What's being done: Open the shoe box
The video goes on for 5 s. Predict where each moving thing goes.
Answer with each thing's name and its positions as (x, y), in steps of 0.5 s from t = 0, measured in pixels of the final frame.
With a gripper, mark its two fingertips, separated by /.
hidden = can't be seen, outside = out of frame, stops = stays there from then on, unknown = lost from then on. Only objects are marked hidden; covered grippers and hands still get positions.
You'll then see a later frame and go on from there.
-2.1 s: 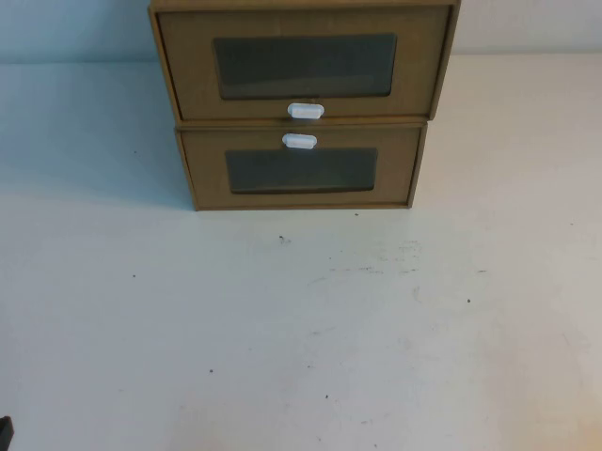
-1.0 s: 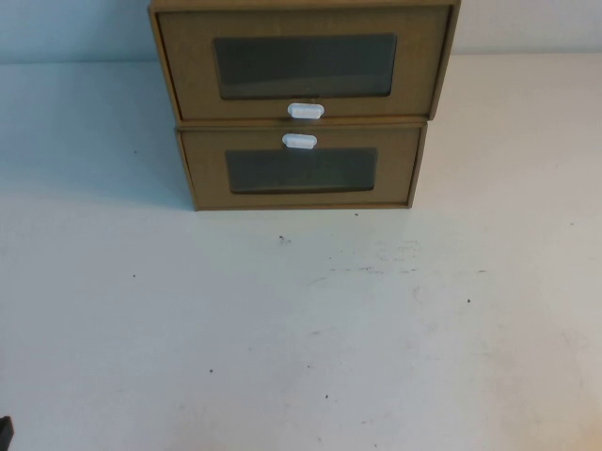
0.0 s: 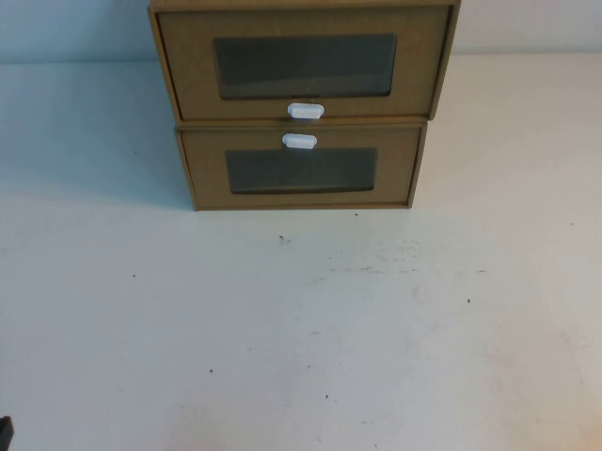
left gripper: (0, 419)/(8, 418) (0, 389)/(4, 395) outside outside outside outside outside outside outside outside outside

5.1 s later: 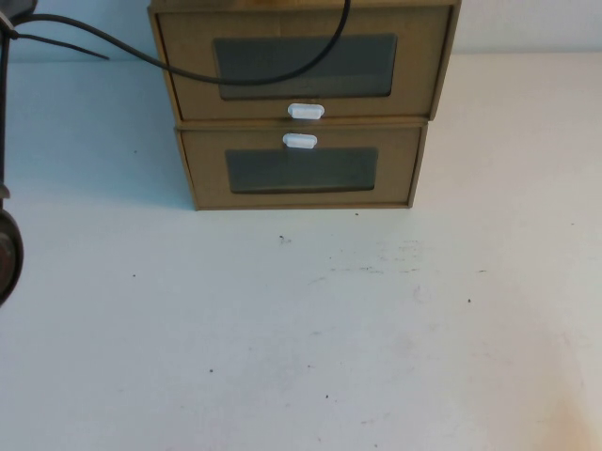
brown cardboard shoe box drawer: (305, 64) (305, 64) (305, 64) (305, 64) (306, 67) (308, 73) stops
right gripper: outside outside outside outside (356, 148)/(339, 193) (330, 134)/(317, 179) (314, 110)/(304, 156) (318, 110)/(309, 151) (319, 112)/(311, 148) (314, 102)/(308, 136) (314, 106)/(309, 131)

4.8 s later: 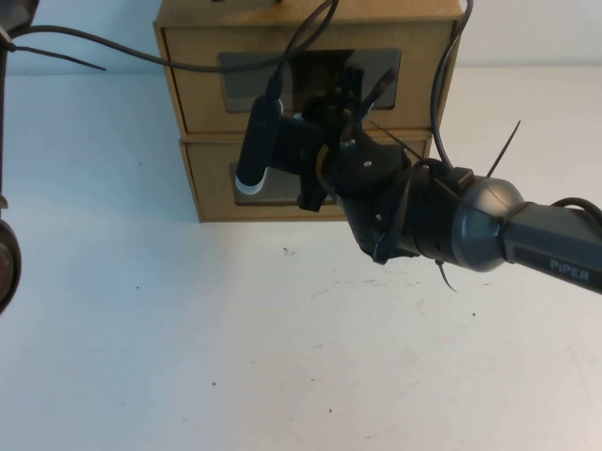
brown cardboard shoe box drawer: (309, 76) (309, 76) (309, 76) (310, 77) (314, 78) (322, 86) (329, 97) (335, 125) (340, 162) (340, 168) (340, 175)
right gripper: (315, 103)/(309, 133) (312, 109)/(309, 127) (311, 111)/(309, 124) (312, 113)/(311, 126) (315, 117)/(313, 130) (322, 131)/(320, 145) (325, 149)/(324, 163) (331, 215)/(329, 228) (334, 288)/(332, 302) (330, 313)/(327, 331) (327, 338)/(323, 360)

